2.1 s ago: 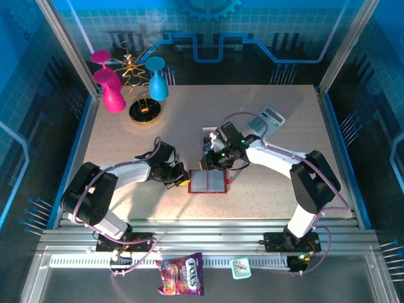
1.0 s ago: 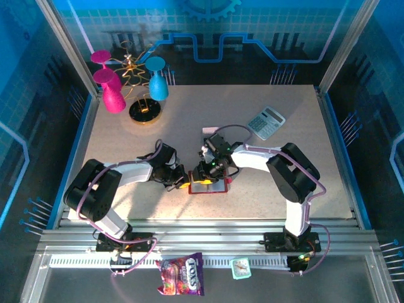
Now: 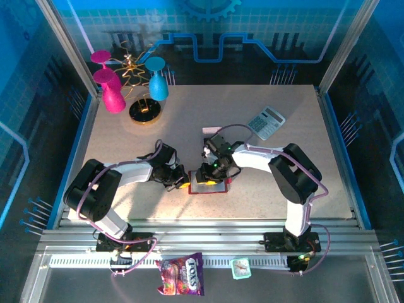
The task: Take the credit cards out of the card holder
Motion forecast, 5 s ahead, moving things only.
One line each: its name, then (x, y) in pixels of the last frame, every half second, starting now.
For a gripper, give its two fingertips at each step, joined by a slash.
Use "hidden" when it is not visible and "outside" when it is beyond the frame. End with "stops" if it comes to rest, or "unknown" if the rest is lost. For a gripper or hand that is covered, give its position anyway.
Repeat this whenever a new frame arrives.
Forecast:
robot's left gripper: (189, 184)/(189, 184) (191, 179)/(192, 178) (194, 183)/(198, 180) (197, 182)/(200, 179) (201, 177)/(204, 174) (210, 173)/(215, 169) (218, 179)/(223, 175) (219, 176)/(224, 172) (208, 175)/(213, 170) (199, 176)/(204, 172) (196, 180)/(198, 178)
robot's right gripper: (199, 183)/(206, 183) (200, 182)/(207, 183) (201, 181)/(207, 183) (202, 180)/(207, 182) (207, 171)/(212, 174) (218, 167)/(223, 170) (227, 169)/(233, 172) (226, 173)/(232, 176) (216, 173)/(222, 176) (205, 176)/(211, 178) (201, 178)/(206, 180)

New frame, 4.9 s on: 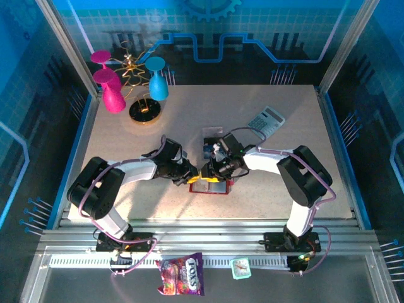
robot's right gripper: (202, 178)/(207, 180) (201, 180)/(207, 182) (203, 181)/(210, 182) (204, 180)/(211, 181) (204, 179)/(211, 180) (206, 180)/(212, 181) (207, 182)/(213, 183) (208, 181)/(211, 182) stops

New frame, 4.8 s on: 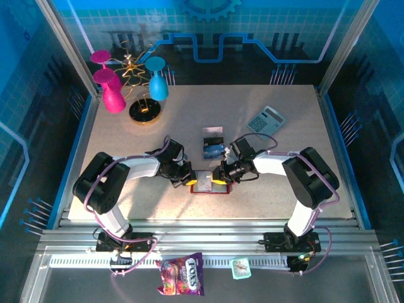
pale pink credit card: (205, 181) (205, 181) (205, 181) (214, 180) (215, 181) (215, 181) (215, 180) (215, 176) (218, 163) (218, 137) (214, 129)
robot's left gripper: (196, 181)/(196, 181) (196, 181)/(196, 181) (196, 181)/(196, 181) (196, 181)/(196, 181) (195, 182)/(195, 182) (195, 183)/(195, 182) (194, 183)/(196, 182) (191, 182)/(193, 181) (186, 179)/(189, 177) (177, 179)/(181, 176) (170, 181)/(174, 178)
robot's right gripper: (212, 180)/(215, 181) (209, 179)/(211, 181) (210, 180)/(211, 181) (219, 179)/(219, 179) (219, 179)/(220, 179) (216, 179)/(218, 180) (217, 179)/(218, 180) (218, 175)/(218, 175) (221, 166)/(222, 166) (225, 133)/(225, 133) (218, 126)/(218, 125)

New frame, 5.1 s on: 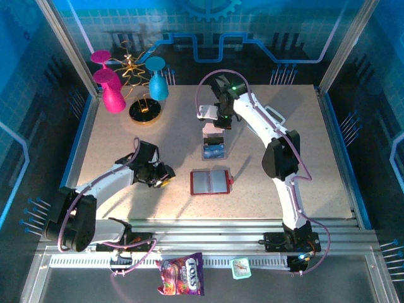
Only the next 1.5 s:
robot's left gripper: (169, 181)/(174, 177) (157, 184)/(173, 174) (137, 164)/(157, 156) (126, 145)/(148, 142)
robot's right gripper: (217, 126)/(217, 125) (217, 134)/(218, 123) (250, 136)/(267, 123) (263, 146)/(283, 143)

